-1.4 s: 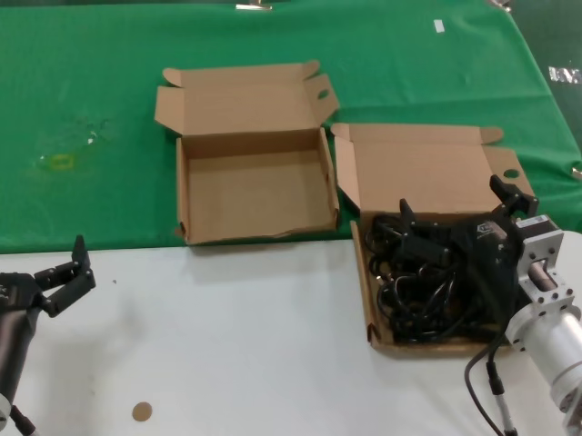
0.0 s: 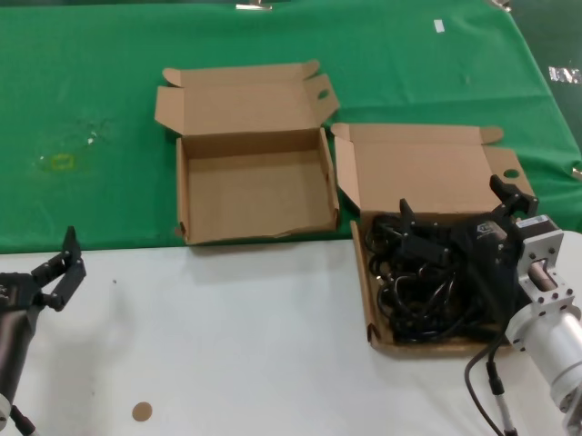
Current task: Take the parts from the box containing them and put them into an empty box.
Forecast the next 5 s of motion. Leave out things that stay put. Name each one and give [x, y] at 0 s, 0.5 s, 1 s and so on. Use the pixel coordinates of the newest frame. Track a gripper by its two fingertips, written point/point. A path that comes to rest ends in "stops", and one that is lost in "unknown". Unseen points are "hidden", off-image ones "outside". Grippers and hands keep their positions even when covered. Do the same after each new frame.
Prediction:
bundled black power cord: [439, 283] [439, 283] [439, 283] [439, 283] [439, 283] [439, 283] [439, 283] [439, 283] [439, 283] [437, 274] [436, 271]
robot's left gripper: outside/[74, 232] [10, 230]/[58, 227] [25, 227]/[45, 225] [31, 226]/[39, 225] stops
robot's right gripper: [407, 205]/[494, 182] [405, 208]/[491, 183] [406, 215]/[486, 174] [419, 238]/[472, 164] [458, 250]/[472, 157] [488, 287]/[471, 193] [493, 305]/[466, 217] [482, 297]/[455, 214] [469, 294]/[447, 230] [460, 283]/[446, 244] [457, 273]/[452, 256]

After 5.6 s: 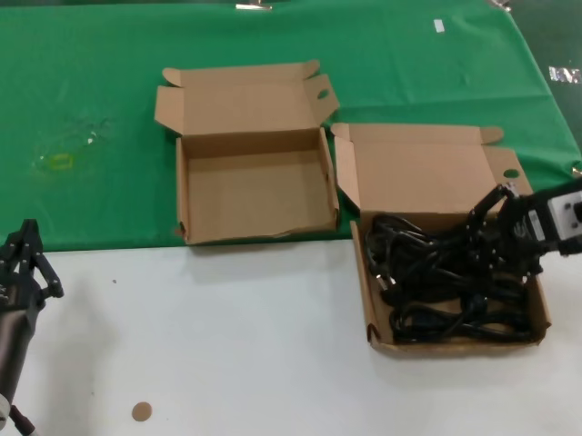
bundled black power cord: [434, 254] [367, 223] [301, 192] [247, 167] [246, 168] [246, 170] [246, 193] stops
robot's left gripper: [31, 226]/[39, 225] [31, 226]/[39, 225] [31, 226]/[39, 225] [31, 226]/[39, 225] [31, 226]/[39, 225] [31, 226]/[39, 225] [31, 226]/[39, 225] [31, 226]/[39, 225] [31, 226]/[39, 225] [28, 226]/[41, 225] [16, 228]/[52, 226]
robot's right gripper: [457, 254]/[452, 238] [410, 203]/[406, 187] [315, 176]/[312, 160] [267, 170]/[263, 154] [259, 170]/[256, 155] [264, 173]/[261, 158] [264, 175]/[259, 153] [270, 174]/[261, 132] [280, 178]/[267, 106] [273, 188]/[267, 101] [261, 193]/[281, 106]

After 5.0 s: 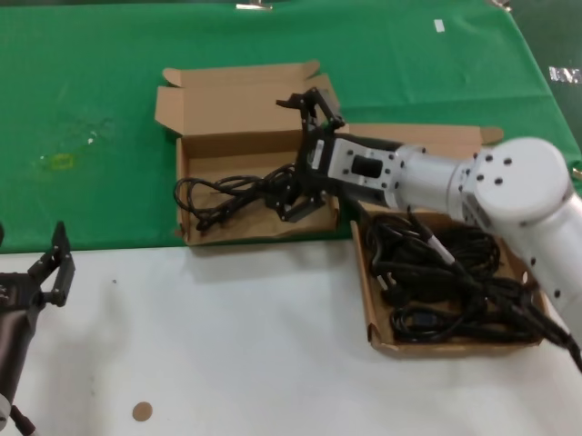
robot's left gripper: [16, 228]/[52, 226] outside/[71, 231] outside/[80, 235] stops
robot's right gripper: [261, 193]/[281, 106] [274, 192]/[320, 116] [313, 193]/[380, 135] [373, 200]/[455, 165] [407, 206]/[494, 183] stops

